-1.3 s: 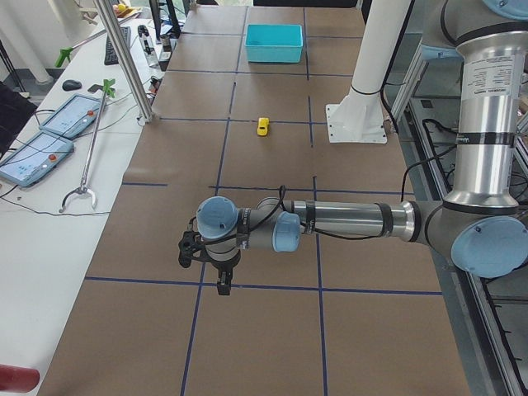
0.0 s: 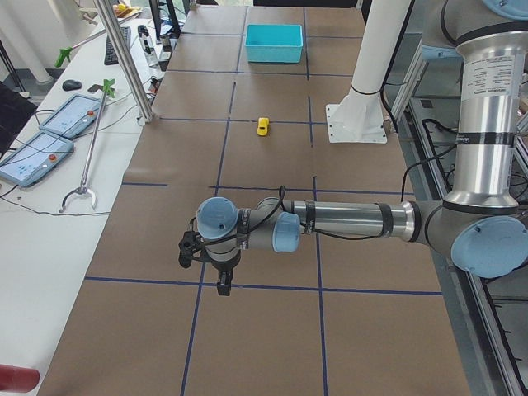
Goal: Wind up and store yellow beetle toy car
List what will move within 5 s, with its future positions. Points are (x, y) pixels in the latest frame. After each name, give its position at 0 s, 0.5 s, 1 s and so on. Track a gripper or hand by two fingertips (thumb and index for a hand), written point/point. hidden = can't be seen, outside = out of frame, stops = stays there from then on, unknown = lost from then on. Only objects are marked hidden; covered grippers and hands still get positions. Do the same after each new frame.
robot's left gripper: (227, 288)/(231, 258) (227, 288)/(231, 258) (227, 288)/(231, 258) (224, 283)/(229, 254) (225, 244)/(234, 219) (218, 191)/(234, 174) (237, 140)/(257, 133) (260, 109)/(280, 111) (266, 113)/(284, 116) (257, 117)/(276, 121) (254, 118)/(272, 121)

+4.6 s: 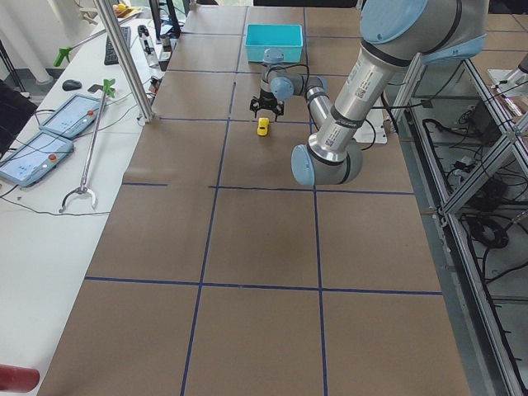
black computer mouse: (72, 85) (72, 85) (72, 85) (72, 85) (70, 87) (66, 93) (63, 97) stops
human hand: outside outside outside outside (62, 93)/(73, 81) (61, 98)/(71, 87) (62, 100)/(72, 90) (79, 83)/(91, 75) (95, 67)/(109, 60) (100, 63)/(117, 58) (100, 65)/(119, 63)
robot's left gripper: (256, 118)/(275, 121) (254, 119)/(271, 121) (254, 121)/(271, 123) (256, 122)/(273, 124) (257, 122)/(274, 124) (259, 124)/(275, 125) (259, 126)/(271, 127) (259, 127)/(268, 128) (257, 127)/(265, 127) (257, 125)/(266, 126) (257, 121)/(265, 122)

